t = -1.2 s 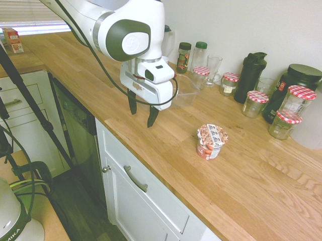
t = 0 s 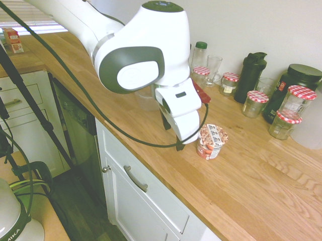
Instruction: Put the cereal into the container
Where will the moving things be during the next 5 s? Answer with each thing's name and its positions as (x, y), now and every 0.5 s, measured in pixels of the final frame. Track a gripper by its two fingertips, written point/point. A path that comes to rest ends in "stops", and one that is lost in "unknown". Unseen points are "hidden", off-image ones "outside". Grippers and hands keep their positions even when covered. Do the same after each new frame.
red and white cereal cup: (211, 142) (211, 142) (212, 143) (214, 143) (213, 141) (201, 120) (178, 85) (164, 73) (164, 78) (164, 89) (159, 92)
gripper: (179, 147)/(168, 128) (203, 151)/(190, 133) (218, 155)/(203, 138) (225, 153)/(210, 138) (221, 151)/(207, 135) (219, 140)/(206, 126) (186, 88)/(173, 79) (172, 71)/(161, 65) (171, 82)/(161, 76) (172, 97)/(162, 90) (169, 102)/(159, 94)

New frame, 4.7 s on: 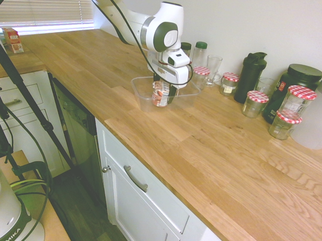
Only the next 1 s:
red and white cereal cup: (162, 93) (156, 92) (151, 90)
gripper: (169, 100)/(158, 93) (169, 102)/(159, 94) (158, 100)/(147, 90)

